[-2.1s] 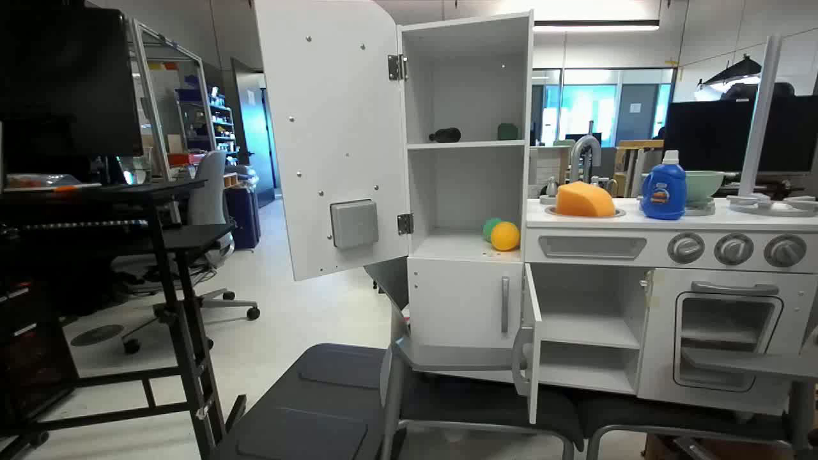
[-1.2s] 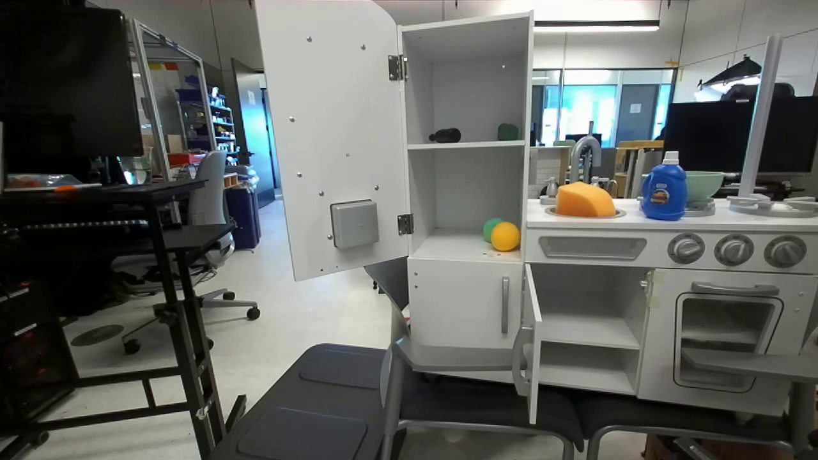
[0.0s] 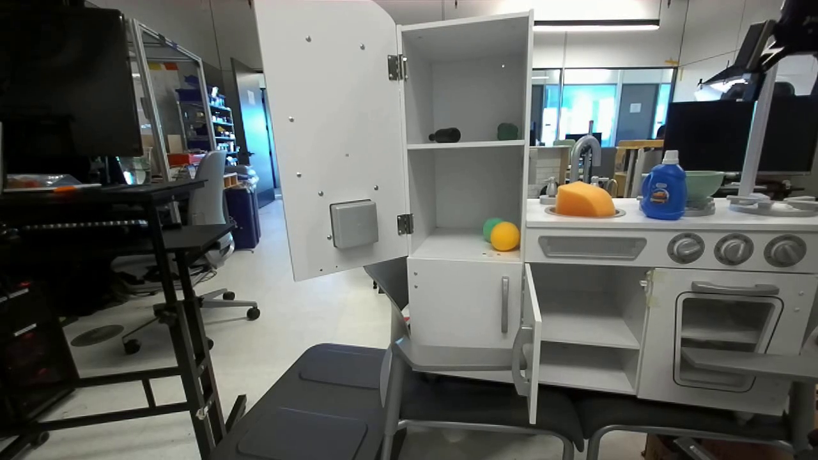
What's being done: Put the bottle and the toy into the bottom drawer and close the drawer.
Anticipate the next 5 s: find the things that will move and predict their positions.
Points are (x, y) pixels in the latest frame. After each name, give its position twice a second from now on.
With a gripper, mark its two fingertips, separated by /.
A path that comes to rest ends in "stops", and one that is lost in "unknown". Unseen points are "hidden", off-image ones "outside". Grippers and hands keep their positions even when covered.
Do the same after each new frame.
gripper: outside/(755, 101) (780, 128)/(732, 133) (720, 146)/(682, 150) (711, 157)/(676, 160) (706, 172)/(672, 174) (703, 176)/(668, 178) (701, 179)/(667, 182) (698, 182)/(671, 184) (692, 187)/(681, 188) (696, 171)/(686, 172) (727, 94)/(718, 95)

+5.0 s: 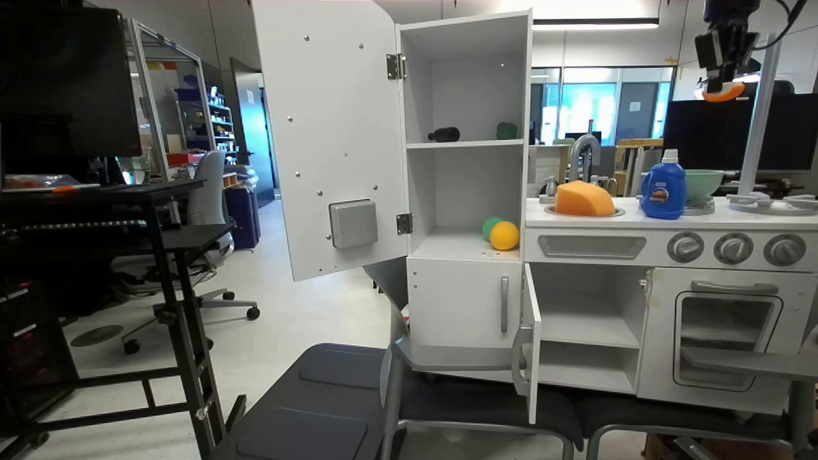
orange and white sushi toy: (722, 92) (693, 93) (664, 94) (630, 145) (641, 248) (669, 323) (666, 319) (644, 327) hidden hidden hidden
gripper: (727, 94)/(718, 95) (691, 69)/(688, 67) (667, 87)/(668, 84) (624, 140)/(624, 141) (619, 241)/(617, 248) (673, 320)/(666, 332) (666, 307)/(656, 316) (630, 321)/(619, 329) (608, 329)/(597, 337) (600, 329)/(591, 337) (596, 315)/(587, 323)

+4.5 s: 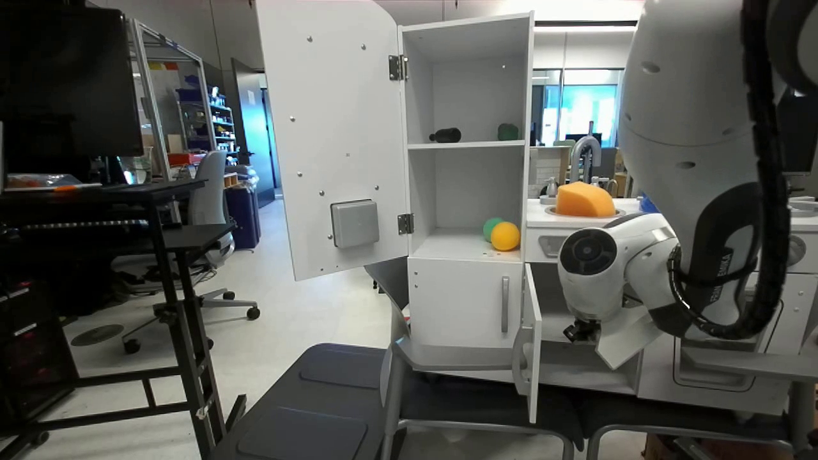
gripper: (600, 327)/(590, 335) (596, 315)/(587, 323) (603, 308)/(580, 328) (603, 305)/(574, 331) (591, 315)/(564, 342) (632, 310)/(611, 342) (695, 244)/(674, 275) (738, 160)/(703, 187) (716, 141)/(677, 162) (700, 148)/(663, 167) (681, 149)/(646, 168)

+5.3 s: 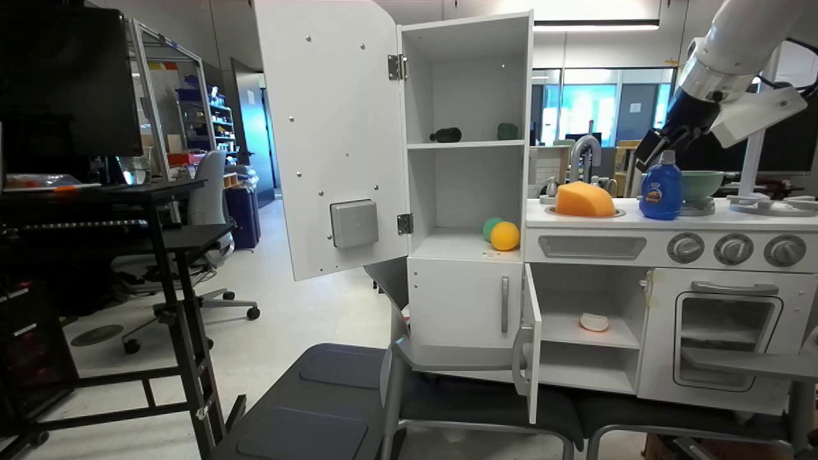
gripper: (676, 150)/(641, 168) (664, 148)/(630, 166) (654, 146)/(621, 163) (688, 144)/(655, 162) (696, 153)/(665, 174) (690, 177)/(662, 199) (691, 189)/(663, 212) (698, 190)/(671, 213) (690, 184)/(664, 207) (681, 178)/(654, 201) (660, 189)/(643, 204)

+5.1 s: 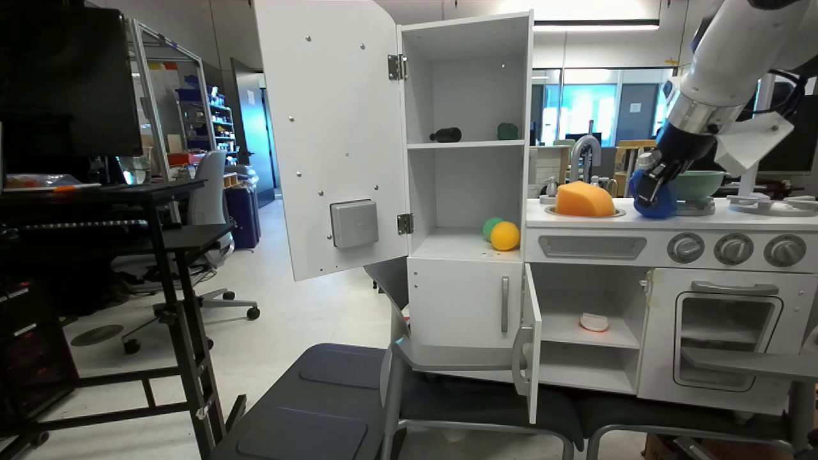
blue detergent bottle: (652, 189) (646, 184) (648, 208) (650, 233) (651, 260) (647, 290) (643, 321) (610, 324) (591, 323) (591, 316) (591, 309)
gripper: (658, 191)/(642, 205) (649, 190)/(636, 200) (667, 179)/(657, 191) (671, 205)/(664, 218) (650, 269)/(648, 287) (662, 335)/(660, 357) (647, 318)/(641, 338) (603, 319)/(594, 337) (591, 313)/(582, 330) (593, 301)/(584, 317) (590, 298)/(581, 314)

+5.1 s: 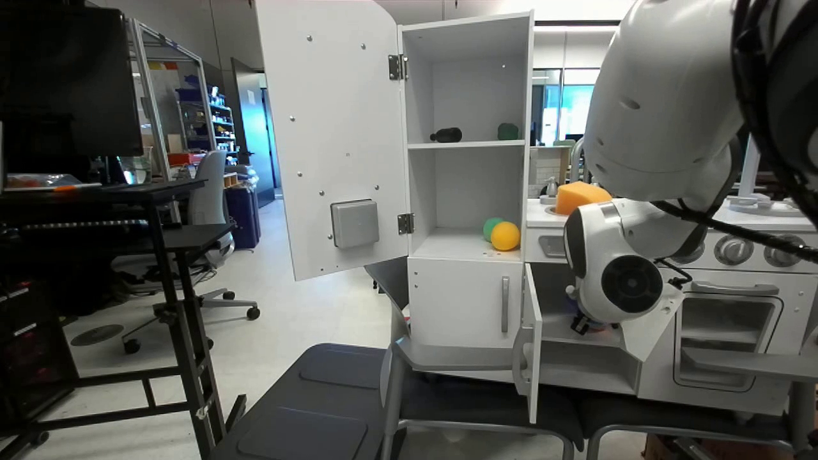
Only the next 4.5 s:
blue detergent bottle: (591, 308) (579, 309) (575, 308) (566, 312) (554, 312) stops
gripper: (589, 298)/(580, 314) (578, 299)/(568, 314) (576, 295)/(564, 314) (581, 289)/(560, 319) (580, 290)/(558, 320) (572, 308)/(554, 342) (627, 273)/(617, 311) (606, 237)/(597, 275) (555, 237)/(547, 277) (527, 249)/(516, 290)

